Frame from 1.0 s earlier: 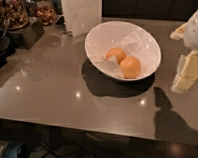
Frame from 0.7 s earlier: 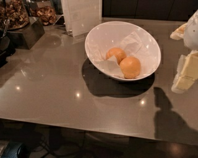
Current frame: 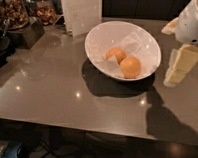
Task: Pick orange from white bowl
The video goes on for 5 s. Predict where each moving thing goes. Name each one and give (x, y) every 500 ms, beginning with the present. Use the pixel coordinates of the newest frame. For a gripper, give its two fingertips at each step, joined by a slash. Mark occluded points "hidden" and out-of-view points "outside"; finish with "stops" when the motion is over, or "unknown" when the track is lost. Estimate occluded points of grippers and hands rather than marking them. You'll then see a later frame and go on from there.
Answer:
robot gripper with yellow fingers: (169, 85)/(163, 31) (146, 73)/(140, 26) (140, 70)/(136, 25) (140, 69)/(138, 26) (138, 67)/(138, 29) (135, 69)/(136, 36) (134, 68)/(135, 39) (133, 65)/(133, 46) (132, 69)/(132, 47) (131, 73)/(132, 51) (131, 75)/(132, 53)

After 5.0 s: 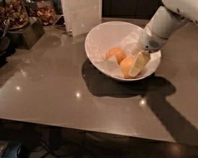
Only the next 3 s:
orange: (130, 67) (130, 67) (130, 67) (131, 64) (132, 62) (138, 54) (148, 47)
robot gripper with yellow fingers: (131, 75)/(132, 53) (130, 76)/(132, 55) (130, 77)/(131, 57) (131, 75)/(133, 55) (132, 73)/(134, 53) (138, 67)/(138, 44) (147, 62)/(145, 35)

